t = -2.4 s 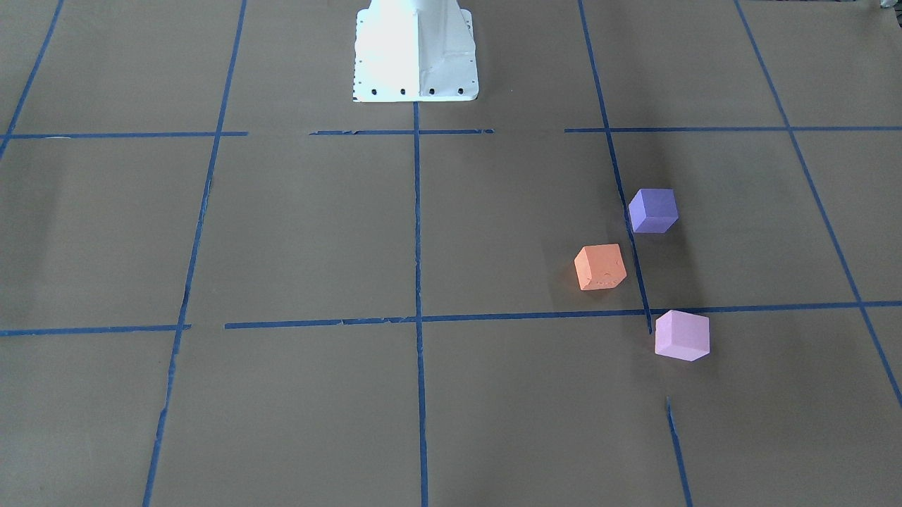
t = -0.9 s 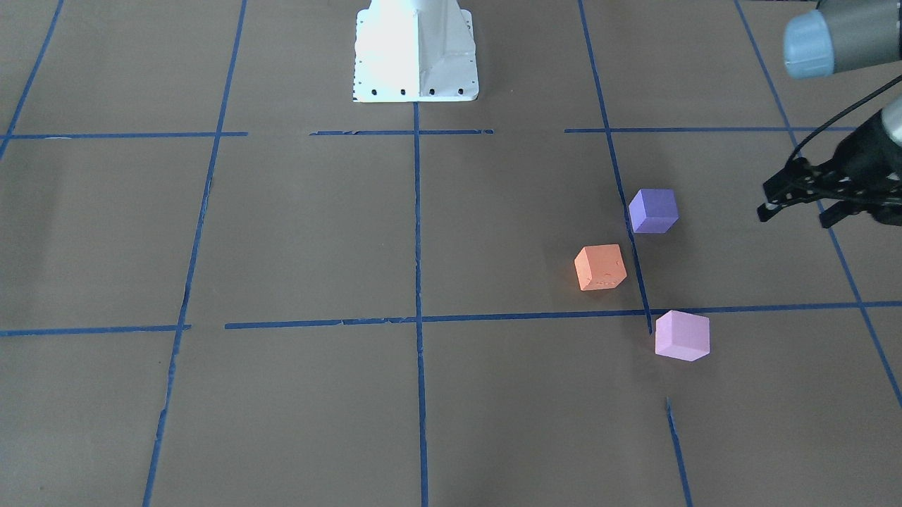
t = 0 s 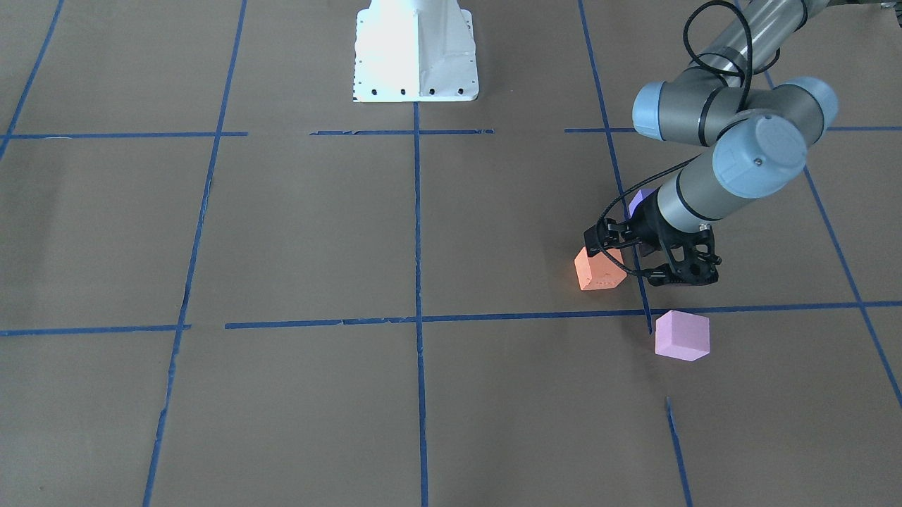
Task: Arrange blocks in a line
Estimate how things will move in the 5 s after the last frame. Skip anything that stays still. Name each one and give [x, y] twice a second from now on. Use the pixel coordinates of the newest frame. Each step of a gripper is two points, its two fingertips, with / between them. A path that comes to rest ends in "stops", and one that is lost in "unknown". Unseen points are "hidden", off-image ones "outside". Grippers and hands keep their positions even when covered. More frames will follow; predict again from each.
robot's left gripper: [635, 252]/[587, 252] [619, 260]/[572, 261] [620, 264]/[573, 266] [622, 265]/[575, 268] [623, 265]/[575, 268] [623, 265]/[576, 267] [626, 265]/[579, 267] [629, 268]/[582, 270] [627, 268]/[581, 270] [626, 269]/[581, 270] [615, 270]/[587, 271]

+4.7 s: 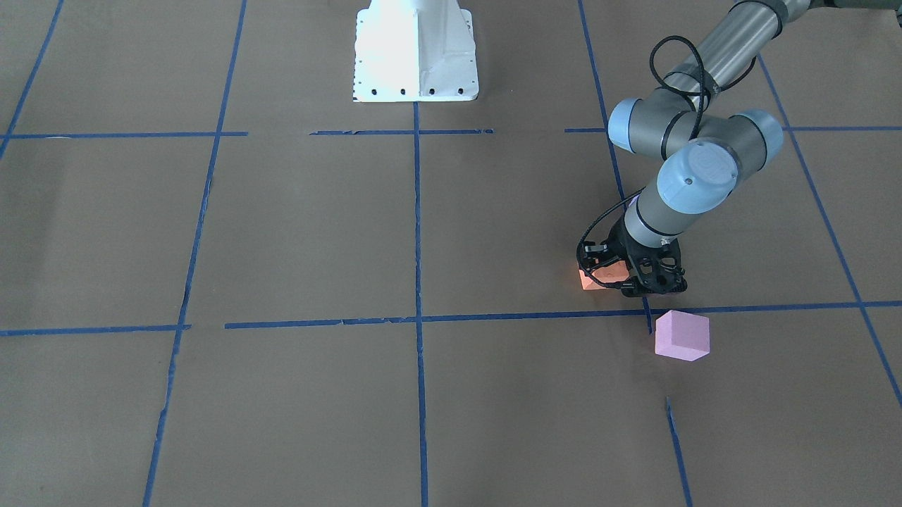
orange cube: [603, 266] [602, 267] [644, 254] [708, 233] [704, 244] [684, 261] [676, 261] [672, 264] stops
robot's left gripper: [623, 269]/[582, 270] [620, 269]/[592, 270] [670, 240]/[638, 242] [731, 230]/[697, 229] [732, 251]/[701, 250] [694, 264]/[667, 263] [684, 264]/[657, 264] [685, 268]/[658, 268] [692, 271]/[655, 270] [698, 269]/[652, 267] [766, 249]/[712, 246]

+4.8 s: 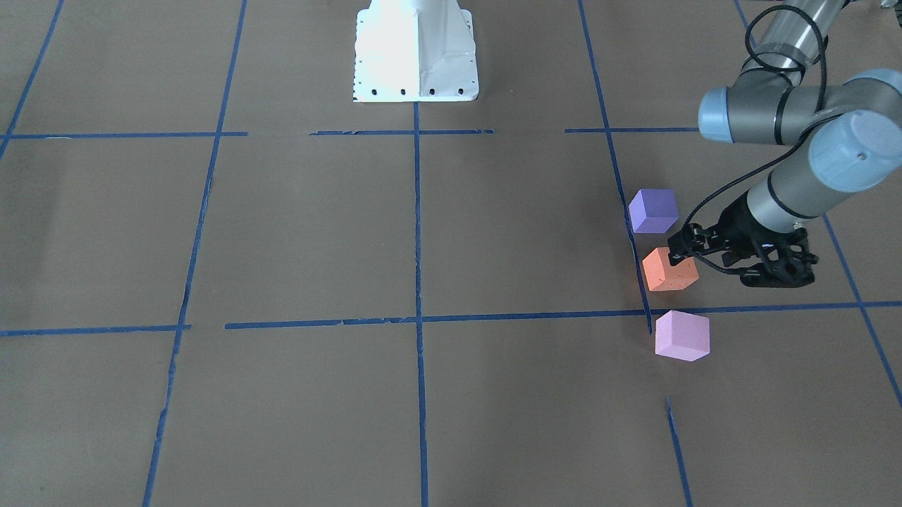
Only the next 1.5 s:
robot's left gripper: [734, 258]/[683, 256] [867, 227]/[804, 221] outside outside

